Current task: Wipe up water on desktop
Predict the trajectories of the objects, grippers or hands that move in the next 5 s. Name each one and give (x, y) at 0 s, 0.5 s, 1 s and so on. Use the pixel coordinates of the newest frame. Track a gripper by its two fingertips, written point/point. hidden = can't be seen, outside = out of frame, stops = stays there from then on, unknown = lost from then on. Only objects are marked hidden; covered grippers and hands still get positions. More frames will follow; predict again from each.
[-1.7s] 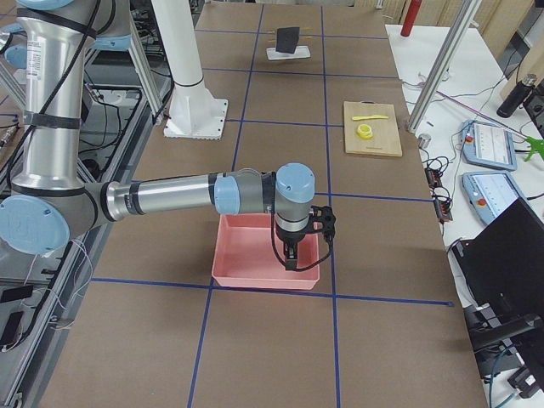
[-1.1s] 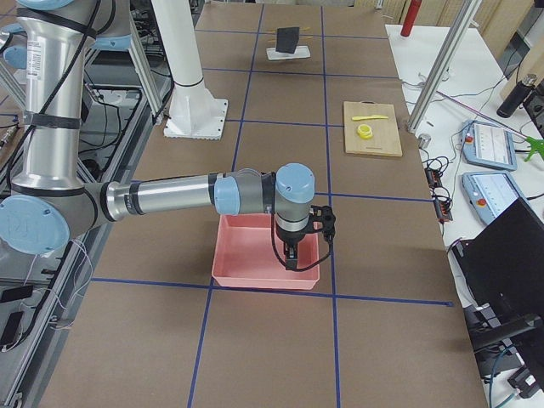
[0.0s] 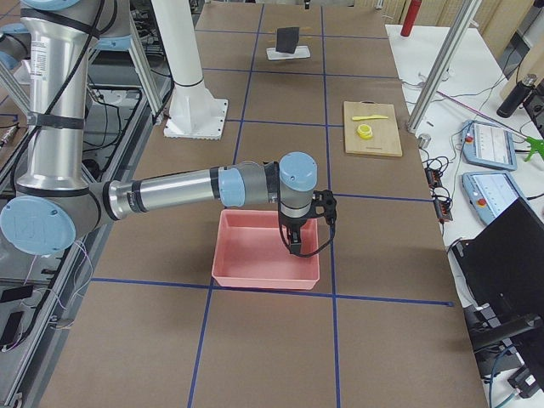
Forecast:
dark grey cloth: (287, 40) (287, 40) (287, 40) (287, 40) (288, 40) (297, 44) (307, 47) (316, 51) (319, 70) (317, 81) (312, 80)
robot's left gripper: (305, 4)/(305, 10) (295, 16)/(298, 22) (288, 22)/(290, 29) (286, 26)/(288, 31) (287, 29)/(287, 30) (287, 28)/(287, 29) (299, 29)/(299, 30) (318, 39)/(318, 39) (322, 62)/(322, 62) (320, 70)/(321, 70) (317, 69)/(318, 69)
robot's right gripper: (289, 221)/(293, 248) (287, 213)/(292, 239) (285, 209)/(291, 235) (284, 208)/(291, 234) (284, 209)/(290, 234) (287, 205)/(294, 231) (304, 176)/(313, 199) (312, 136)/(322, 155) (304, 101)/(317, 116) (293, 82)/(307, 94) (283, 73)/(296, 83)

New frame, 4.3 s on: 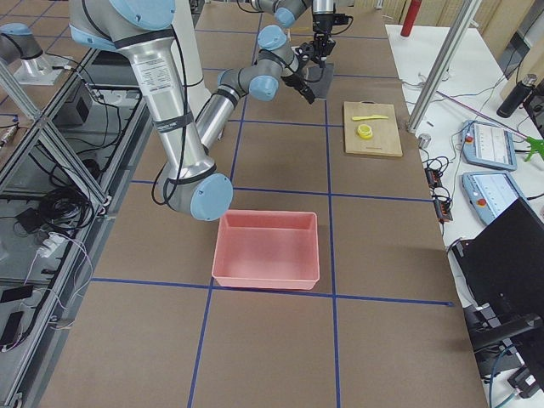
dark grey cloth: (320, 81) (315, 80) (310, 80) (308, 79) (305, 79) (301, 78) (299, 78) (298, 77) (296, 80) (288, 92) (273, 109)
robot's left gripper: (321, 69)/(321, 69) (319, 70)/(320, 70) (314, 68)/(315, 68) (311, 66)/(312, 66) (311, 65)/(311, 65) (305, 64)/(306, 64) (302, 65)/(303, 65) (302, 65)/(302, 65) (305, 62)/(308, 62) (321, 47)/(334, 43) (332, 31)/(343, 30)
robot's right gripper: (298, 89)/(311, 102) (286, 76)/(300, 87) (283, 72)/(297, 82) (283, 73)/(297, 84) (284, 72)/(297, 84) (286, 71)/(298, 83) (289, 71)/(297, 82) (292, 73)/(295, 77) (293, 76)/(293, 77) (288, 91)/(288, 92) (273, 108)/(273, 108)

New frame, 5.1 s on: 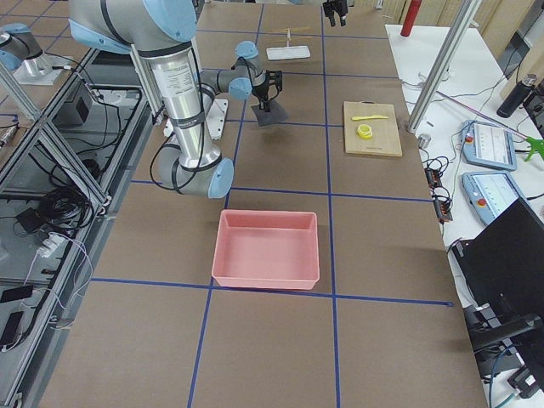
dark grey cloth: (269, 113) (257, 123) (254, 122) (252, 121) (252, 127) (258, 150) (257, 141) (256, 132) (260, 145) (268, 152) (273, 165)
robot's left gripper: (333, 27)/(343, 27) (334, 16)/(340, 19) (331, 11)/(336, 15) (324, 3)/(326, 10) outside/(323, 7) outside/(322, 7) outside/(322, 5) stops
robot's right gripper: (268, 111)/(268, 111) (255, 133)/(254, 134) (252, 165)/(252, 166) (246, 138)/(246, 139) (252, 116)/(252, 117) (256, 146)/(256, 147) (254, 155)/(254, 156) (256, 121)/(255, 122) (259, 133)/(259, 134) (267, 146)/(267, 147) (276, 161)/(276, 162)

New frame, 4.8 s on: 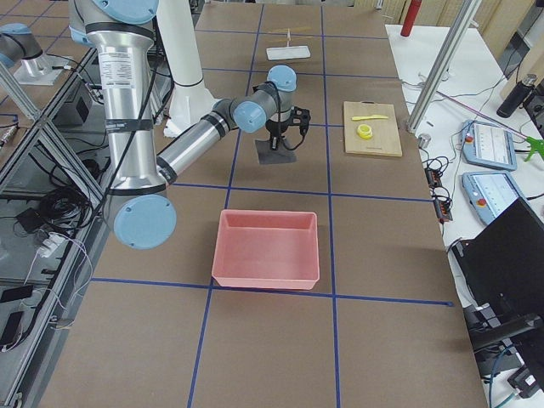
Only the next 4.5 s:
dark grey cloth: (275, 151) (269, 190) (262, 229) (259, 253) (260, 259) stops
robot's left gripper: outside/(322, 2) outside/(322, 1) outside/(322, 0) outside/(321, 0) outside/(317, 1) outside outside stops
robot's right gripper: (274, 149)/(274, 150) (269, 200)/(269, 201) (258, 239)/(258, 240) (260, 245)/(260, 246) (266, 229)/(269, 245) (274, 226)/(279, 253) (273, 250)/(279, 278) (276, 250)/(281, 279) (281, 248)/(285, 277) (282, 246)/(286, 276)

